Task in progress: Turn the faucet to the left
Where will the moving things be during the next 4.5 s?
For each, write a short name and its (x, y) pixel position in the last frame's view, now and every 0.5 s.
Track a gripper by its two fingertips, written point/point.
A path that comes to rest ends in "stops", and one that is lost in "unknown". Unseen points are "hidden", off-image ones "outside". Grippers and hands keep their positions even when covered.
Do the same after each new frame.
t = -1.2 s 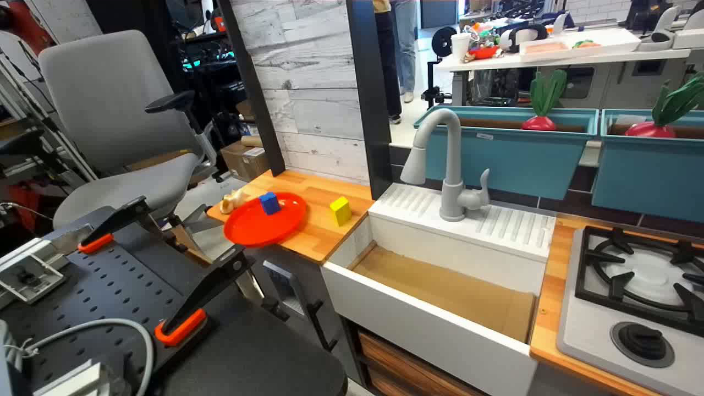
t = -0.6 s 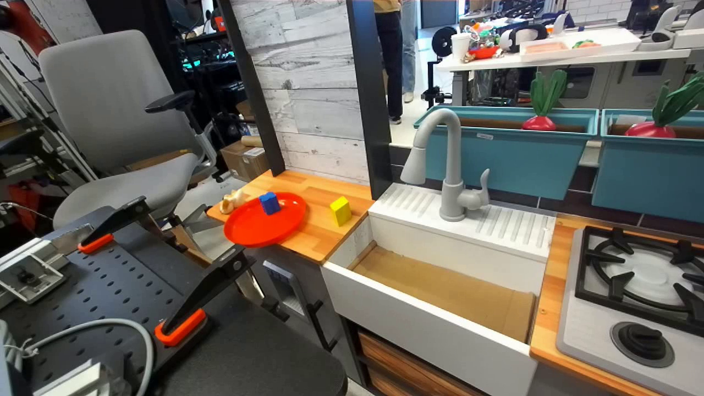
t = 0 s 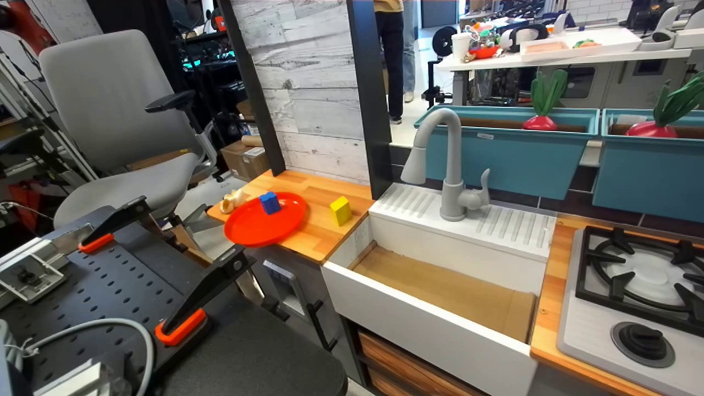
black robot gripper: outside outside (387, 76)/(422, 102) (395, 98)/(426, 119) (404, 119)/(429, 136) (410, 136)/(430, 149) (411, 135)/(424, 144) (404, 128)/(414, 135) (395, 120)/(403, 126) (395, 120)/(403, 126)

